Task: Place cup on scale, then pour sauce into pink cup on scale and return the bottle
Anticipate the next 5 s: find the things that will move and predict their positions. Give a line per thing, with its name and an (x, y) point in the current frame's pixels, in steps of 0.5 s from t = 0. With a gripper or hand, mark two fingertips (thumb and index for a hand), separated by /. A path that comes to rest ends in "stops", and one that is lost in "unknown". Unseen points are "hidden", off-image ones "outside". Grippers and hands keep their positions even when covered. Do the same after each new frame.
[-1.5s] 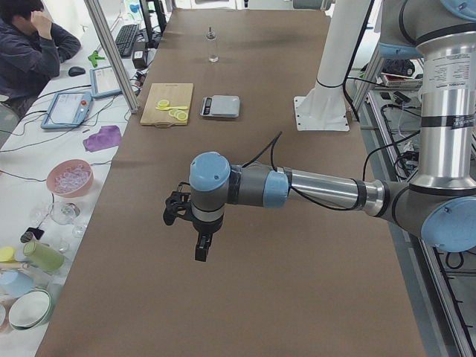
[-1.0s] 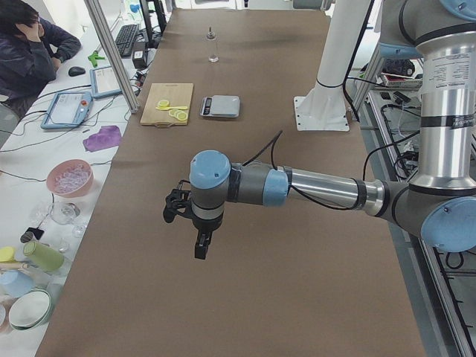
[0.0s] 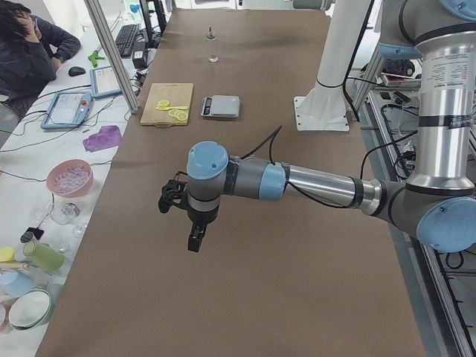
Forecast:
pink cup: hidden hidden hidden hidden hidden (213, 164) (213, 164) (212, 163) (212, 162) (212, 159) (213, 139)
left gripper: (193, 251)/(196, 242) (182, 251)/(186, 242) (171, 249)/(176, 241) (172, 227)/(177, 219) (175, 205)/(180, 198) (195, 187)/(198, 181) (206, 177)/(208, 170) (208, 173)/(210, 166) (209, 170)/(211, 164) (211, 165)/(212, 159) (212, 144)/(213, 138)
human hand (person's right) on the left: (22, 28)/(16, 19) (22, 29)/(16, 20) (22, 30)/(17, 21) (22, 30)/(17, 20) (22, 30)/(16, 18) (22, 28)/(15, 14) (40, 25)/(38, 14) (31, 46)/(31, 41) (19, 70)/(20, 70) (8, 91)/(10, 97) (9, 88)/(11, 95)

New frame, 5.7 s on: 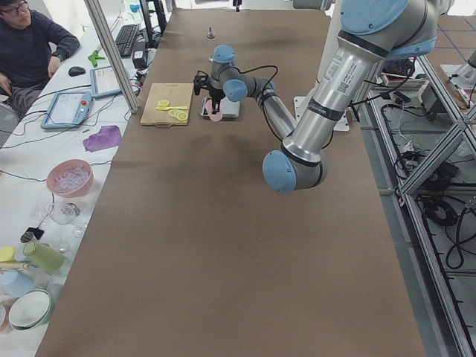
pink cup: (214, 111) (216, 104) (218, 97) stops
left gripper: (214, 115)/(215, 109) (217, 107)/(218, 102) (219, 100)/(220, 96) (220, 97)/(221, 93) (220, 98)/(221, 94) (220, 98)/(222, 94) (221, 98)/(223, 94) (222, 98)/(224, 93) (221, 97)/(223, 92) (213, 96)/(216, 90) (194, 134)/(203, 123)
human hand (person's right) on the left: (9, 83)/(11, 94) (22, 85)/(25, 92) (35, 86)/(39, 90) outside outside outside outside outside outside outside outside
human hand (person's left) on the right: (49, 68)/(51, 77) (49, 68)/(51, 76) (49, 67)/(51, 76) (45, 67)/(48, 75) (39, 65)/(41, 70) (35, 60)/(32, 61) (32, 56)/(26, 54) (35, 60)/(31, 63) (38, 64)/(37, 70) (41, 68)/(43, 75) (41, 68)/(43, 75)

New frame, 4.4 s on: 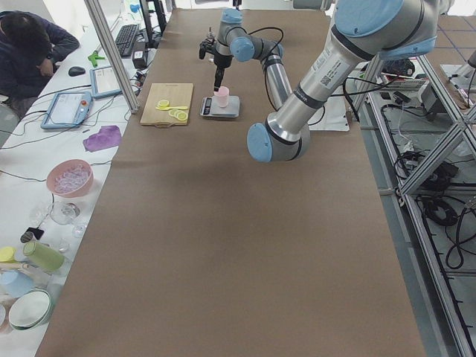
left gripper: (216, 91)/(218, 86) (196, 130)/(204, 119) (176, 168)/(191, 152) (163, 204)/(181, 185) (172, 233)/(186, 219) (181, 261)/(191, 253) (184, 269)/(192, 262) stops
right gripper: (237, 12)/(237, 9) (237, 18)/(236, 14) (236, 23)/(236, 20) (236, 29)/(235, 25) (235, 36)/(235, 29) (235, 42)/(234, 34) (229, 49)/(228, 40) (224, 54)/(224, 44) (222, 57)/(222, 48) (220, 60)/(219, 51) (219, 61)/(218, 51)

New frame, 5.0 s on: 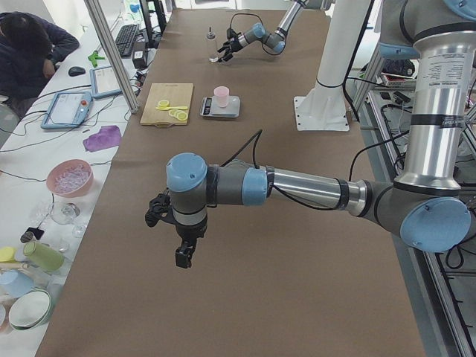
right gripper: (219, 61)/(218, 51) (217, 60)/(216, 50) (215, 59)/(215, 50) (213, 58)/(214, 49) (212, 58)/(213, 49) stops

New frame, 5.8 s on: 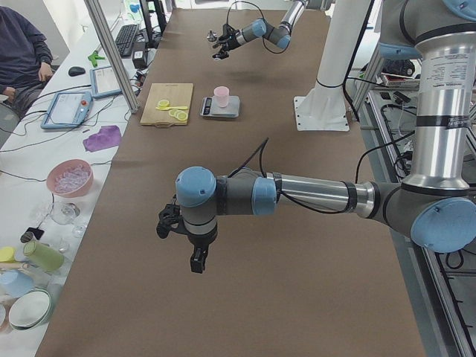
clear glass sauce bottle: (214, 42) (216, 42) (219, 45) (222, 49) (226, 52) (227, 54) (227, 55) (226, 55) (225, 55) (224, 58) (223, 60)
left gripper: (196, 273)/(202, 266) (199, 269)/(204, 262) (202, 271)/(206, 263) (205, 273)/(208, 265) (208, 276)/(210, 267) (209, 277)/(211, 268) (210, 278)/(212, 269) (212, 279)/(213, 270) (214, 281)/(215, 272) (217, 282)/(218, 273) (221, 285)/(221, 275)
right gripper: (213, 57)/(213, 46) (213, 58)/(215, 46) (217, 59)/(218, 47) (222, 60)/(222, 48) (226, 62)/(226, 50) (228, 61)/(227, 49) (229, 61)/(226, 49) (229, 60)/(225, 47) (228, 59)/(223, 46) stops

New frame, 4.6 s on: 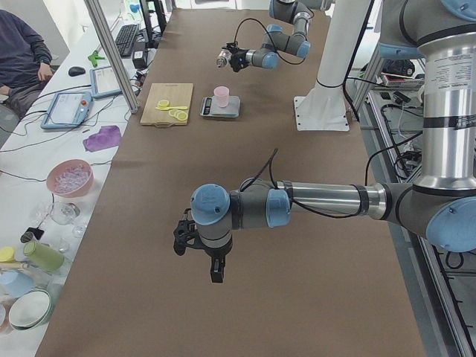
left gripper: (217, 283)/(218, 274) (221, 285)/(221, 276) (223, 286)/(223, 277) (224, 288)/(224, 278) (225, 289)/(225, 279) (225, 290)/(225, 280) (226, 291)/(226, 281) stops
human hand (person's right) on the left: (9, 89)/(10, 94) (15, 95)/(18, 104) (16, 95)/(18, 104) (17, 95)/(17, 104) (23, 85)/(24, 92) (32, 70)/(35, 76) (35, 64)/(40, 69) (36, 62)/(42, 66) stops
human hand (person's left) on the right: (39, 73)/(42, 81) (39, 74)/(42, 82) (39, 74)/(42, 82) (39, 74)/(42, 82) (39, 72)/(42, 80) (40, 69)/(43, 77) (27, 62)/(28, 70) (9, 54)/(7, 62) stops

